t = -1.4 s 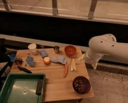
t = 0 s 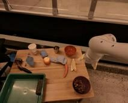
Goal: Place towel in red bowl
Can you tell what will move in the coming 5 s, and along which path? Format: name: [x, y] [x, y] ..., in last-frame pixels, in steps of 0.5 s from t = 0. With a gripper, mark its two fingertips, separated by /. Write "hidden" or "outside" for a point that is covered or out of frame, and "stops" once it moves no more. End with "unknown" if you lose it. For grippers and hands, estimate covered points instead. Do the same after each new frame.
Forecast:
robot's right gripper: [80, 61]/[96, 67] [80, 61]/[96, 67] [77, 55]/[93, 60] [67, 50]/[82, 53] [61, 51]/[74, 54] [59, 54]/[71, 57] [59, 54]/[71, 58] [58, 54]/[70, 57] [57, 56]/[68, 60] [57, 59]/[65, 62] [60, 60]/[62, 61]

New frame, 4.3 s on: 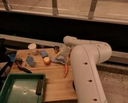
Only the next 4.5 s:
blue-gray towel: [60, 60] [58, 59] [57, 58] [60, 51] [66, 39] [71, 38] [72, 42] [71, 45] [70, 49] [71, 51]
robot's right gripper: [57, 58]/[67, 62] [58, 60]/[63, 62] [61, 59]/[62, 59] [62, 51]/[63, 51] [69, 40]/[69, 40] [74, 38]/[74, 39] [74, 46]/[75, 47] [71, 48]/[76, 53] [67, 46]/[76, 54] [67, 45]/[75, 53]

